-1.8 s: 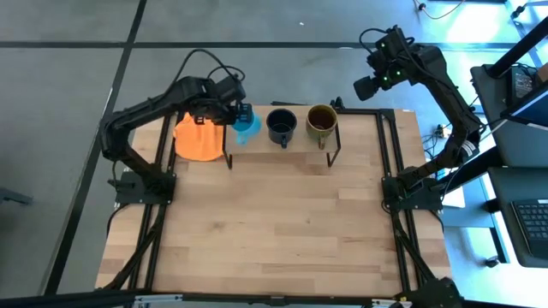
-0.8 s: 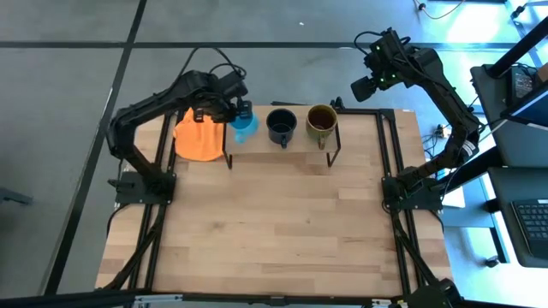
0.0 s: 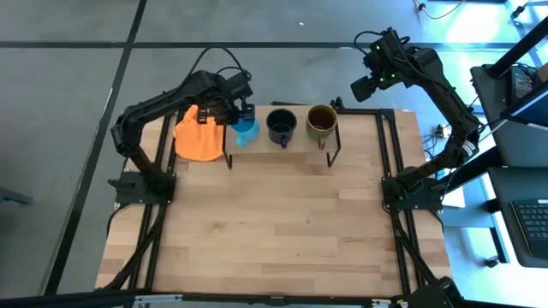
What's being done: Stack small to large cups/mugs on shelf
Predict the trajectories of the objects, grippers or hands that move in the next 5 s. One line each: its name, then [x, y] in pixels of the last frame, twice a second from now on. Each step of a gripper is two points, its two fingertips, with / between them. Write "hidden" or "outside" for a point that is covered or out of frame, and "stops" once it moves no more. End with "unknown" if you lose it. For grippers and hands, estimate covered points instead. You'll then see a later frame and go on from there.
robot's left gripper: [233, 124]/[233, 124] [235, 125]/[235, 125] [235, 125]/[237, 124] [234, 126]/[238, 126] [235, 126]/[238, 126] [228, 122]/[232, 122] [223, 123]/[226, 125] [229, 116]/[231, 118] [197, 84]/[199, 85] [221, 118]/[222, 119] [191, 132]/[190, 134]
robot's right gripper: [363, 86]/[373, 81] [363, 86]/[373, 80] [363, 86]/[373, 80] [363, 86]/[373, 80] [363, 86]/[373, 80] [362, 86]/[372, 80] [330, 85]/[338, 78] [298, 83]/[301, 76] [305, 97]/[305, 92] [329, 135]/[320, 126] [337, 144]/[326, 134]

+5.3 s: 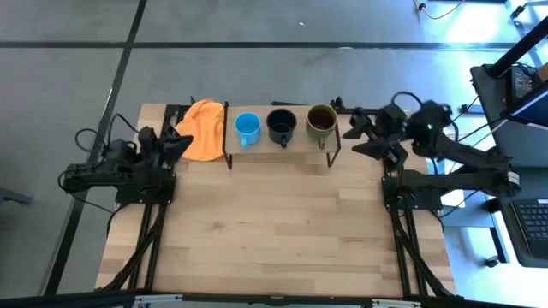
robot's left gripper: [193, 136]/[192, 138] [204, 143]/[204, 144] [204, 140]/[204, 141] [207, 148]/[207, 149] [206, 155]/[207, 156] stops
robot's right gripper: [350, 147]/[340, 136] [359, 159]/[351, 148] [361, 161]/[356, 150] [354, 169]/[350, 158] [346, 183]/[342, 172] [343, 187]/[339, 177] stops

